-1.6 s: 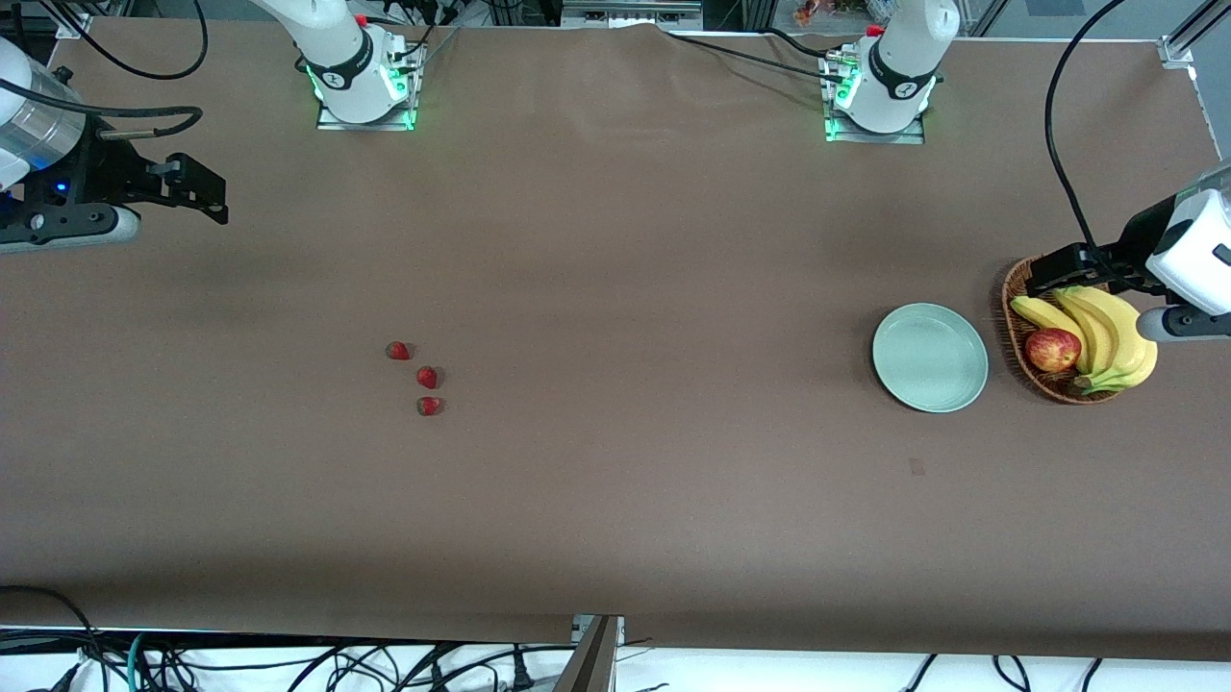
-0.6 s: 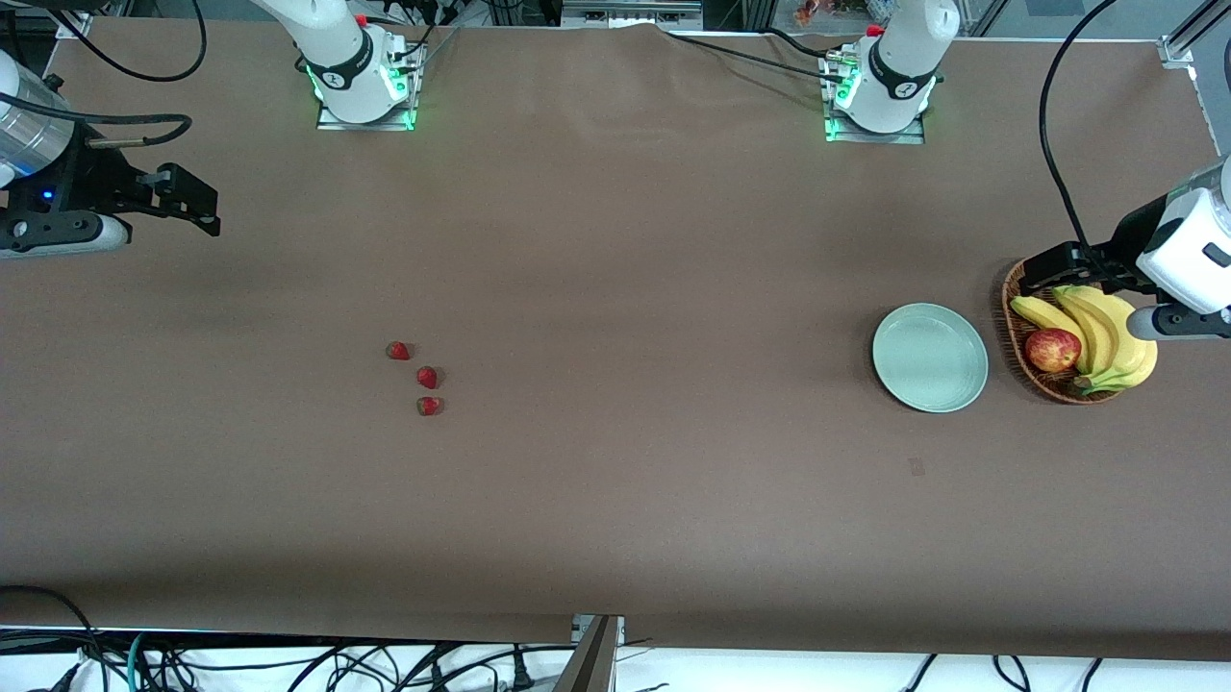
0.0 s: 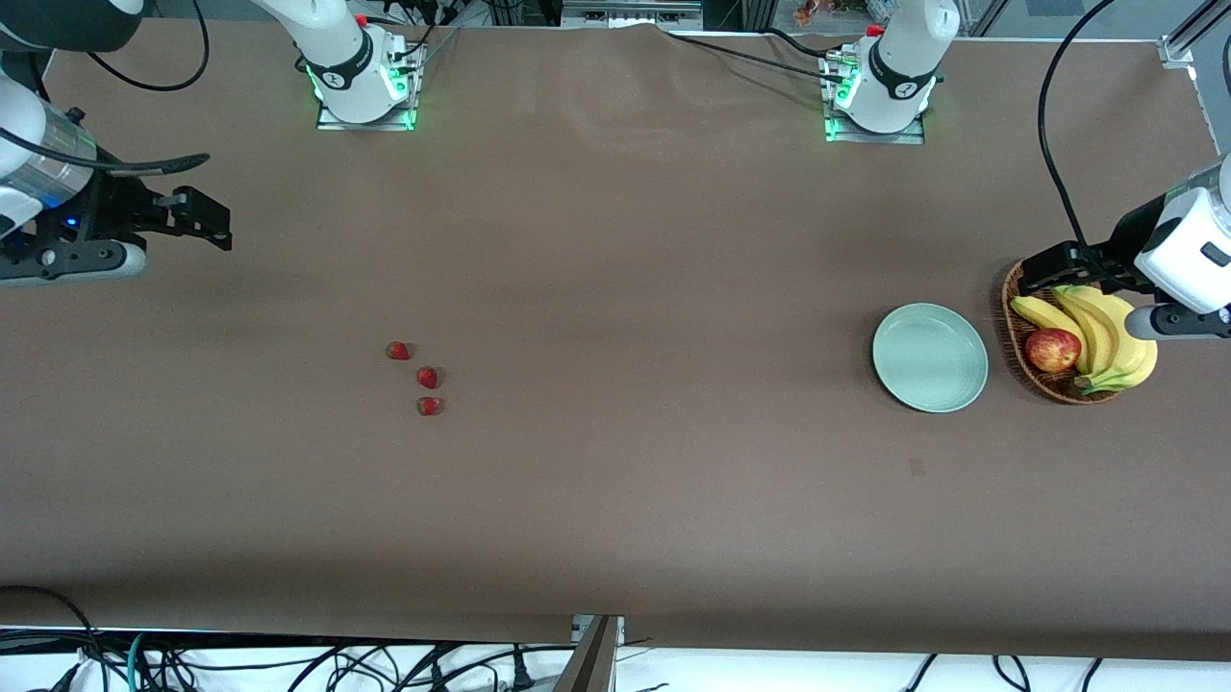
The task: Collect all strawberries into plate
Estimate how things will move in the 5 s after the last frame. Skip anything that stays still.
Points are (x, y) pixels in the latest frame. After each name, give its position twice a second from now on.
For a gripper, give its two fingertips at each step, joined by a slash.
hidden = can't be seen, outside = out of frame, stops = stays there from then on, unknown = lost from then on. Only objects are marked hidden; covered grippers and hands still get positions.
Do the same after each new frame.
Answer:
red strawberry: (398, 352) (398, 352) (398, 352) (398, 352) (398, 352) (398, 352) (402, 355) (477, 345) (589, 335) (678, 336) (738, 334)
robot's right gripper: (149, 252)/(226, 246) (195, 289)/(267, 281) (290, 319)/(348, 309) (348, 332)/(396, 325) (373, 342)/(411, 335) (382, 351)/(410, 345) (388, 357)/(405, 353) (456, 345)/(474, 343) (623, 327)/(640, 330) (705, 321)/(722, 327) (632, 328)/(681, 342)

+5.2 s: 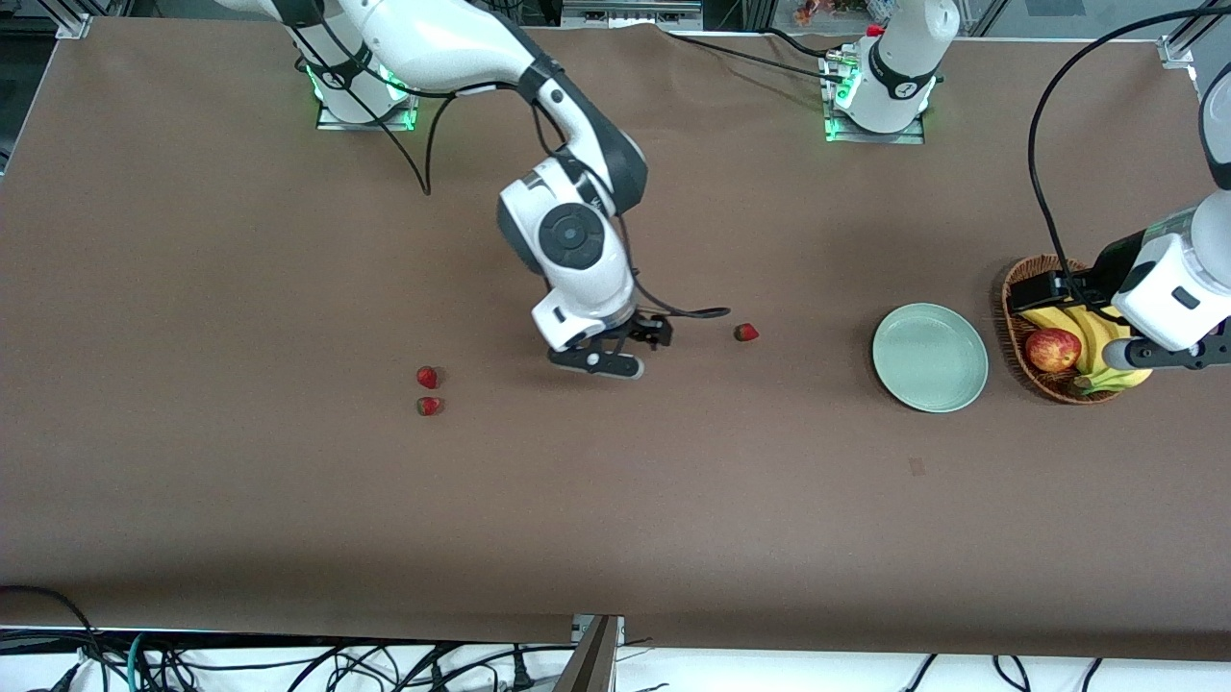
red strawberry: (744, 333) (750, 329) (750, 329) hidden hidden hidden hidden hidden hidden hidden (954, 390)
robot's left gripper: (1009, 306)/(1080, 303) (909, 348)/(967, 347) (789, 349)/(840, 346) (740, 341)/(788, 337) (727, 330)/(774, 325) (736, 326)/(761, 323) (749, 334)/(766, 331) (857, 358)/(877, 359) (956, 348)/(975, 352) (959, 341)/(977, 345) (949, 350)/(985, 358)
robot's right gripper: (597, 338)/(650, 346) (445, 386)/(500, 375) (390, 402)/(433, 390) (407, 412)/(438, 403) (418, 409)/(434, 405) (420, 409)/(436, 404) (428, 407)/(444, 402) (428, 407)/(444, 402) (433, 406)/(449, 401) (501, 387)/(518, 386) (639, 358)/(654, 362)

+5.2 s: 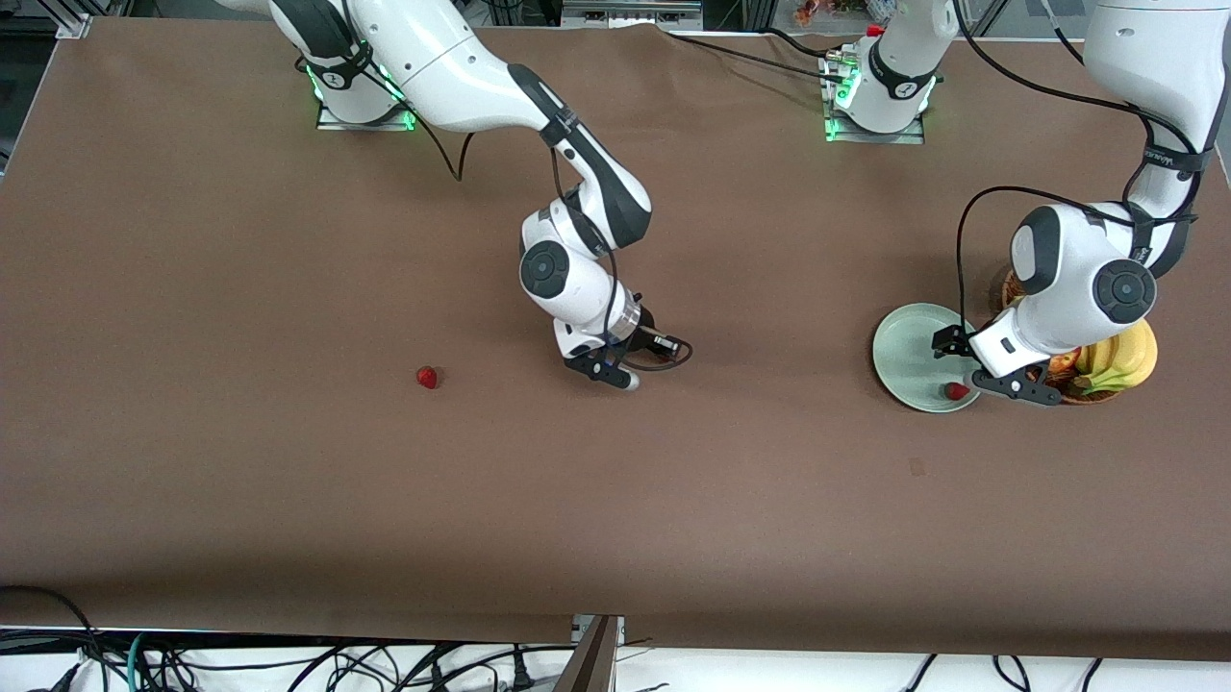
red strawberry: (427, 377) (427, 377) hidden hidden (427, 377) (427, 377) hidden (602, 346) (680, 349) (724, 358) (747, 381)
robot's left gripper: (937, 353)/(986, 366) (851, 355)/(901, 364) (761, 352)/(812, 361) (655, 345)/(705, 347) (653, 353)/(701, 352) (659, 355)/(687, 353) (673, 373)/(691, 371) (775, 394)/(794, 393) (892, 366)/(911, 370) (922, 334)/(942, 340) (890, 338)/(935, 350)
robot's right gripper: (660, 351)/(675, 356) (636, 356)/(670, 371) (530, 383)/(570, 387) (413, 397)/(454, 389) (409, 386)/(445, 380) (420, 382)/(436, 379) (463, 375)/(480, 374) (576, 350)/(592, 354) (675, 351)/(688, 359) (697, 345)/(720, 362) (681, 356)/(707, 376)

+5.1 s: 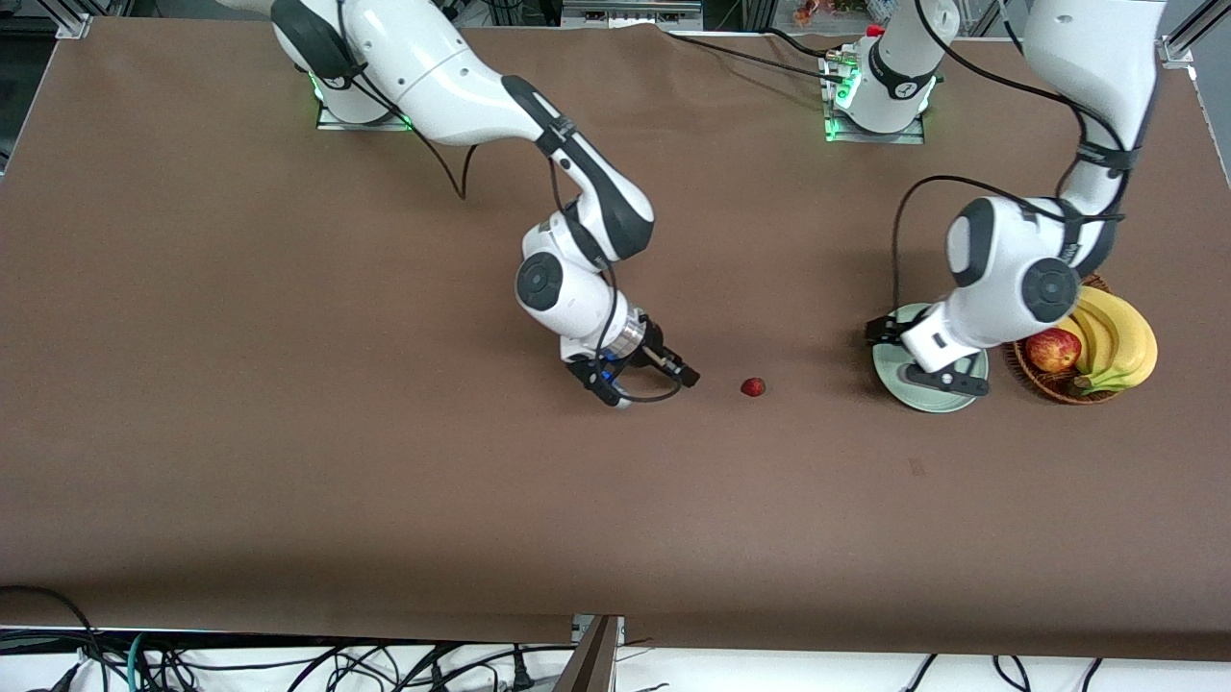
red strawberry: (752, 386) (754, 392) hidden hidden hidden hidden hidden hidden hidden (914, 352) (917, 378)
robot's left gripper: (867, 341)/(915, 351) (757, 354)/(806, 357) (713, 367)/(763, 370) (723, 378)/(772, 380) (728, 383)/(769, 383) (740, 387)/(759, 387) (757, 401)/(777, 401) (848, 392)/(869, 395) (908, 347)/(928, 353) (905, 342)/(924, 347) (898, 349)/(932, 358)
robot's right gripper: (665, 359)/(693, 380) (582, 370)/(628, 388) (495, 350)/(548, 366) (358, 294)/(424, 296) (268, 288)/(336, 277) (193, 250)/(267, 238) (196, 239)/(271, 226) (207, 253)/(281, 240) (217, 261)/(290, 247) (221, 259)/(294, 244) (232, 254)/(306, 237)

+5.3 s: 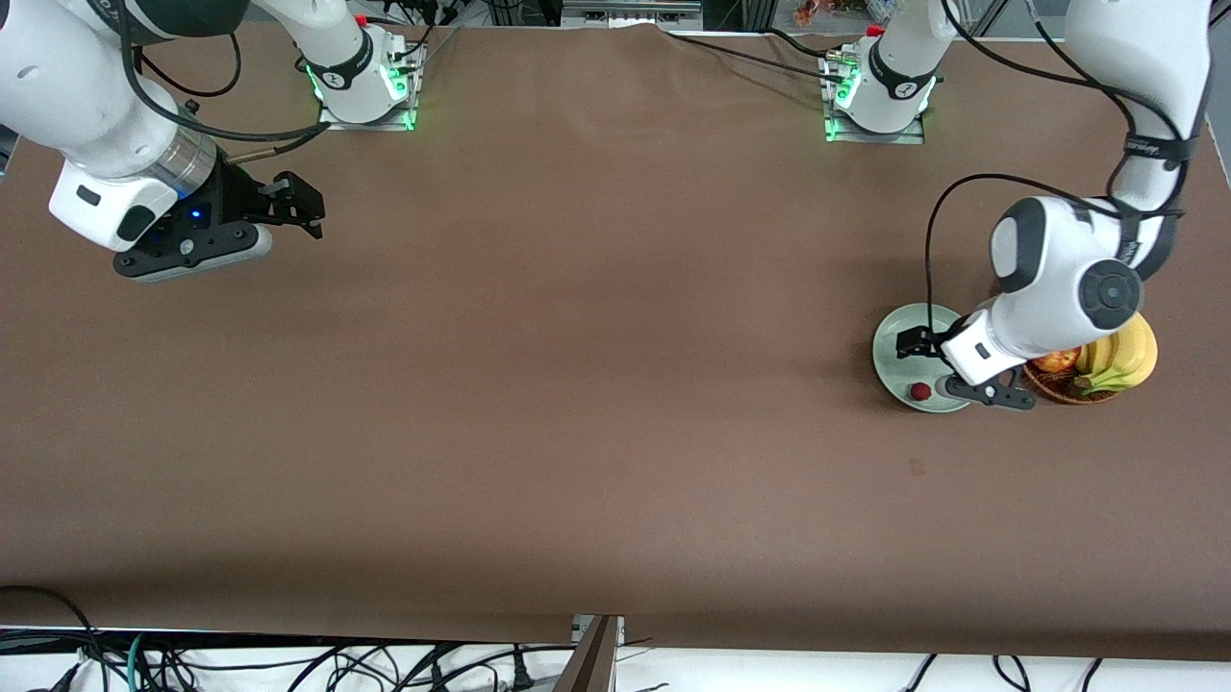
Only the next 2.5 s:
robot's left gripper: (902, 353)/(953, 363) (964, 346)/(1030, 361) (1007, 291)/(1082, 305) (1000, 258)/(1074, 260) stops
robot's right gripper: (242, 252)/(315, 234) (274, 239)/(344, 217) (215, 261)/(288, 240) (116, 268)/(197, 255) (121, 259)/(202, 246) (134, 258)/(211, 244)

